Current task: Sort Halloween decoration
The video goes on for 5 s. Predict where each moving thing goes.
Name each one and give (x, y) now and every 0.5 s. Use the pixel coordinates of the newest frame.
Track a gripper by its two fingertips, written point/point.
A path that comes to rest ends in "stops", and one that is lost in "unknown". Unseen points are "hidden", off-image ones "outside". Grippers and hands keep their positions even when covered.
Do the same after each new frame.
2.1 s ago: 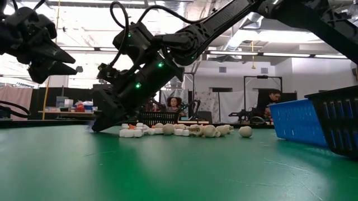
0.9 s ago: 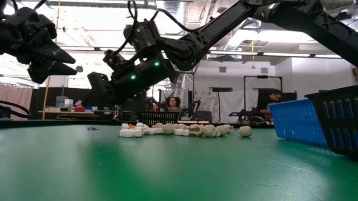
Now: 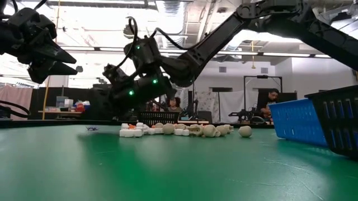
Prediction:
robot's right gripper: (83, 115)/(97, 115) (89, 136)/(102, 134) (97, 135)/(97, 135) (96, 102)/(96, 102) (141, 21)/(141, 21) outside outside outside outside outside outside

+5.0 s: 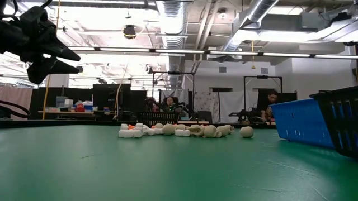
beige toy skull: (228, 129) (228, 129) (228, 129) (228, 129) (228, 129) (228, 129) (228, 129) (228, 129) (224, 118) (189, 91) (172, 94)
robot's right gripper: outside outside outside (228, 78)/(231, 80) (223, 117)/(222, 116) (225, 130)/(225, 128) (226, 141)/(225, 139) (228, 142)/(228, 142) (220, 120)/(221, 120) (185, 89)/(186, 90) (155, 82)/(157, 83)

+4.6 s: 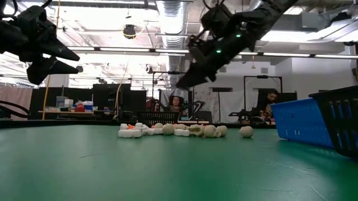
beige toy skull: (181, 85) (170, 96) (164, 103) hidden hidden hidden hidden hidden hidden hidden hidden
robot's left gripper: (79, 71)/(80, 60) (79, 70)/(80, 60) (79, 71)/(80, 60) (79, 71)/(80, 60) (79, 70)/(80, 60) (79, 70)/(80, 59) (78, 71)/(80, 59) (86, 60)/(85, 48) stops
robot's right gripper: (178, 85)/(179, 86) (154, 84)/(156, 84) (159, 98)/(165, 99) (170, 79)/(175, 81) (236, 45)/(236, 51) (212, 67)/(214, 71) (202, 81)/(203, 82) (209, 80)/(209, 83) (195, 92)/(197, 94) (199, 114)/(201, 114) (197, 132)/(199, 132)

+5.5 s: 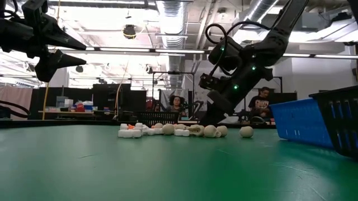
orange toy bone: hidden (221, 91) (302, 62) (328, 81) (332, 104) (321, 130) (319, 136) stops
robot's left gripper: (86, 62)/(87, 49) (86, 62)/(87, 50) (86, 62)/(87, 50) (86, 63)/(87, 50) (86, 63)/(87, 50) (86, 64)/(86, 52) (85, 65)/(86, 53) (85, 67)/(86, 55) (84, 69)/(85, 57) stops
robot's right gripper: (199, 130)/(199, 130) (218, 90)/(218, 91) (293, 64)/(293, 65) (326, 89)/(325, 91) (338, 93)/(332, 100) (260, 28)/(258, 44) (201, 53)/(202, 61) (146, 72)/(146, 76) (132, 117)/(135, 116) (138, 136)/(141, 133) (139, 133)/(139, 132)

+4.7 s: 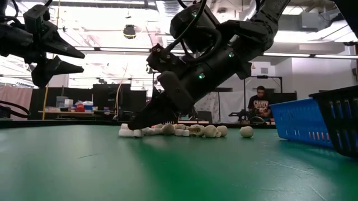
white toy bone: (138, 131) (147, 128) (150, 115) hidden hidden hidden hidden hidden hidden hidden hidden
robot's right gripper: (139, 137)/(141, 136) (142, 120)/(142, 120) (144, 106)/(145, 106) (226, 48)/(226, 48) outside outside outside outside outside (354, 86)/(348, 90) (248, 43)/(247, 46)

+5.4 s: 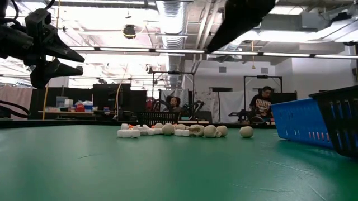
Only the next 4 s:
orange toy bone: hidden hidden hidden hidden hidden (173, 113) (192, 72) (278, 60) (322, 86)
robot's right gripper: (209, 50)/(209, 50) (193, 75)/(195, 76) (181, 113)/(186, 113) (179, 129)/(185, 127) (187, 132)/(190, 131) (179, 121)/(179, 121) (189, 70)/(189, 71) (281, 55)/(281, 55) (335, 81)/(335, 81)

